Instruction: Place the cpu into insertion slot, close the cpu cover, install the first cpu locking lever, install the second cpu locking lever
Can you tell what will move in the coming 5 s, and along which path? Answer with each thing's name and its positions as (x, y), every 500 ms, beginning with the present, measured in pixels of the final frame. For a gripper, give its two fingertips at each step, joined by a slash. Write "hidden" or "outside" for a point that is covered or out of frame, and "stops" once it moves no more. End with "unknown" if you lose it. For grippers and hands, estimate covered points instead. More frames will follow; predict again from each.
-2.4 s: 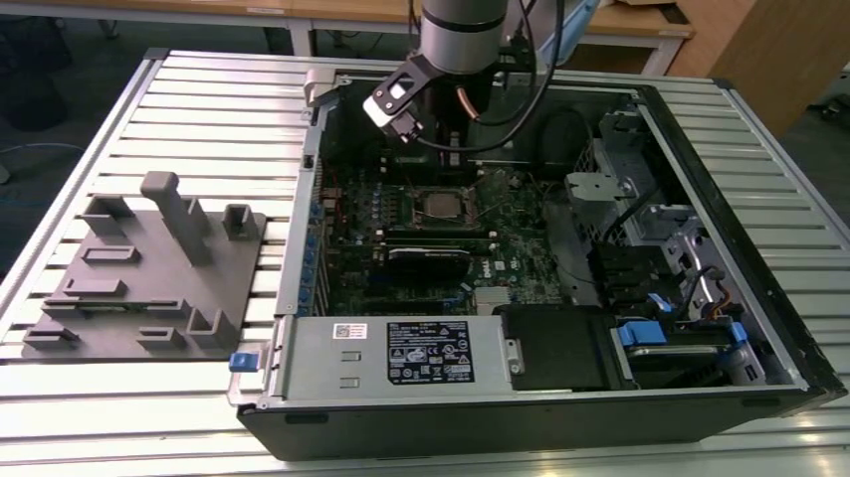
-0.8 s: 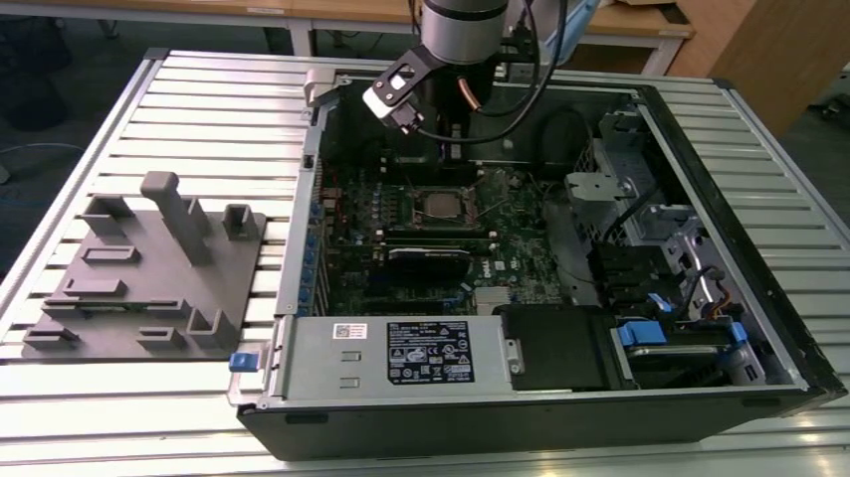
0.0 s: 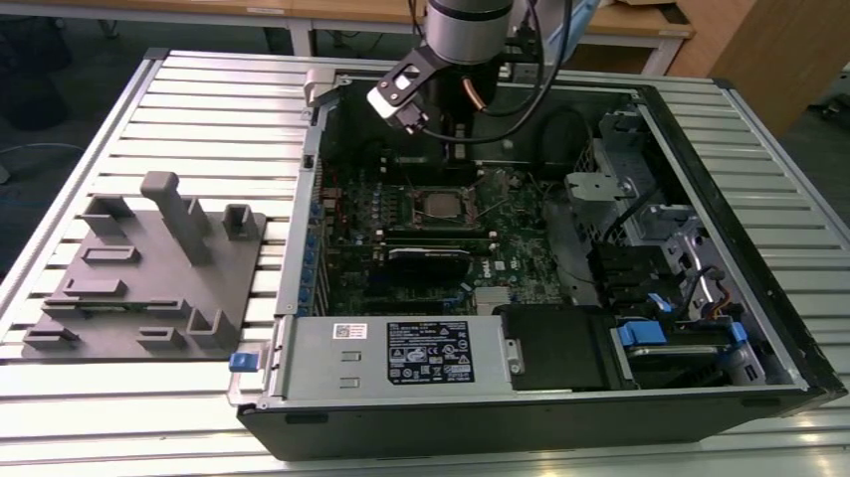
gripper: (449, 183)/(449, 183) (455, 183)/(454, 182) (457, 182)/(457, 182) (458, 181)/(458, 180) (459, 180)/(459, 180) (465, 180)/(465, 180) (473, 180)/(473, 180) (480, 180)/(480, 179) (488, 179)/(488, 179) (496, 179)/(496, 179) (503, 179)/(503, 179)

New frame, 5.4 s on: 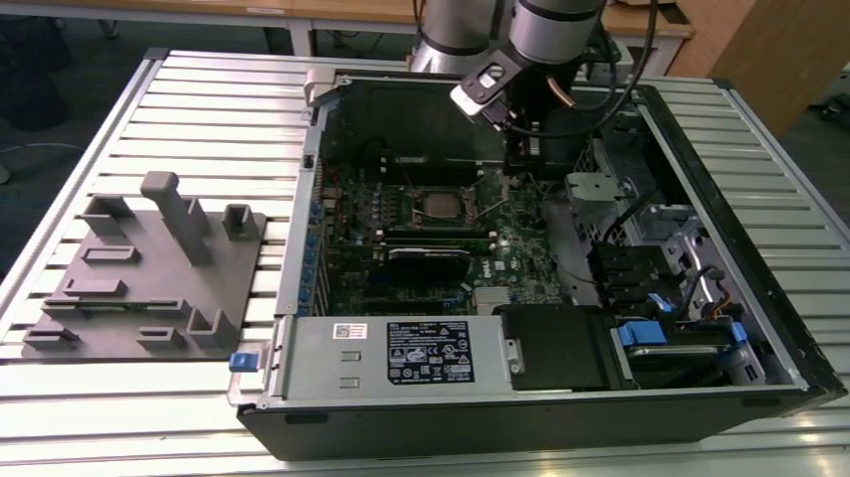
metal cpu locking lever: (491, 207) (491, 207) (491, 207) (491, 207) (491, 207) (491, 207) (491, 206) (489, 203) (483, 199) (477, 195) (471, 193)
gripper: (508, 179)/(508, 179) (513, 179)/(513, 179) (517, 180)/(517, 180) (518, 183)/(518, 183) (517, 187)/(516, 187) (516, 187)/(516, 187) (512, 187)/(511, 187) (505, 187)/(505, 187) (496, 187)/(496, 187) (485, 187)/(485, 187) (476, 187)/(476, 187)

